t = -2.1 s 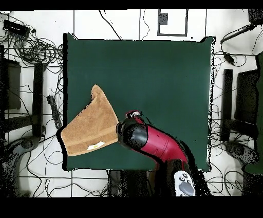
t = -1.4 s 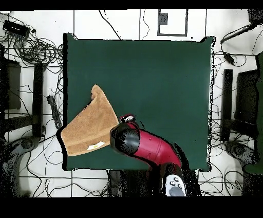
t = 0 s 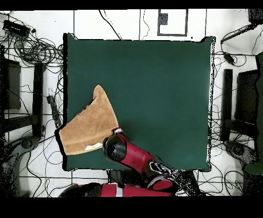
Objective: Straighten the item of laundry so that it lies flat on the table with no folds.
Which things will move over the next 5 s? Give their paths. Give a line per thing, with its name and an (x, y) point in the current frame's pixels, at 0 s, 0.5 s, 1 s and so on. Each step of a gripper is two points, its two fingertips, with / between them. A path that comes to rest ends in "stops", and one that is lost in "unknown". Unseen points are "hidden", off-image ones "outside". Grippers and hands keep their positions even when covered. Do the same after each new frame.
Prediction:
gripper: (120, 131)/(122, 138) (120, 132)/(120, 139) (114, 135)/(115, 143) (110, 143)/(112, 151) (109, 148)/(110, 157) (110, 139)/(110, 148) (112, 132)/(112, 140) (112, 135)/(112, 142) (111, 135)/(112, 142) (112, 139)/(112, 139) (112, 139)/(112, 139)

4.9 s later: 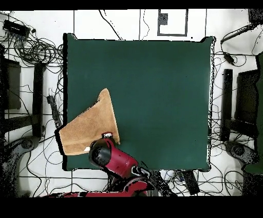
tan towel: (92, 127) (95, 128) (103, 131) (109, 135) (116, 140) (120, 144) stops
gripper: (112, 139)/(112, 139) (114, 140)/(114, 140) (125, 144)/(125, 144) (130, 148)/(130, 148) (137, 154)/(137, 154) (147, 162)/(147, 162) (149, 164)/(150, 166) (149, 161)/(151, 169) (149, 158)/(152, 165) (148, 155)/(151, 162) (154, 147)/(157, 154)

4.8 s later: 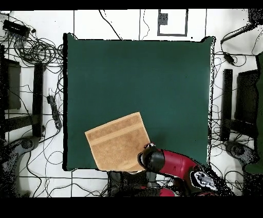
gripper: (151, 149)/(154, 156) (161, 146)/(163, 154) (169, 148)/(170, 157) (157, 130)/(158, 138) (152, 122)/(152, 130) (150, 112)/(150, 120) (144, 114)/(143, 122) (129, 123)/(128, 131) (147, 116)/(145, 123) (149, 116)/(147, 123) (146, 121)/(143, 128)

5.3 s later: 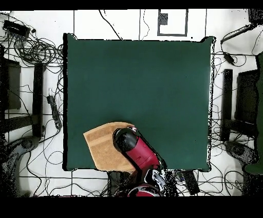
gripper: (132, 133)/(130, 141) (135, 136)/(133, 143) (142, 136)/(140, 143) (160, 128)/(159, 136) (154, 122)/(153, 131) (157, 113)/(155, 122) (175, 112)/(172, 120) (159, 114)/(156, 122) (146, 113)/(144, 120) (154, 118)/(151, 126) (141, 126)/(139, 134)

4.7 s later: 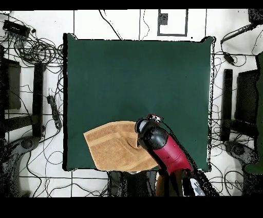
gripper: (154, 119)/(151, 127) (137, 128)/(134, 136) (134, 131)/(132, 140) (146, 134)/(143, 142) (140, 135)/(137, 142) (132, 138)/(130, 146) (136, 139)/(133, 146) (140, 138)/(136, 145) (140, 137)/(137, 145) (142, 141)/(139, 149) (143, 144)/(139, 152)

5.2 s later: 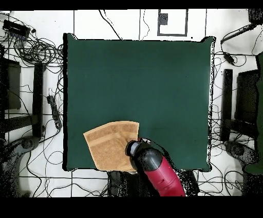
gripper: (143, 144)/(140, 152) (138, 146)/(135, 155) (153, 133)/(149, 140) (152, 132)/(148, 139) (135, 140)/(132, 148) (133, 144)/(130, 152) (148, 137)/(145, 144) (144, 135)/(141, 143) (141, 133)/(137, 141) (143, 133)/(140, 140) (138, 134)/(135, 141)

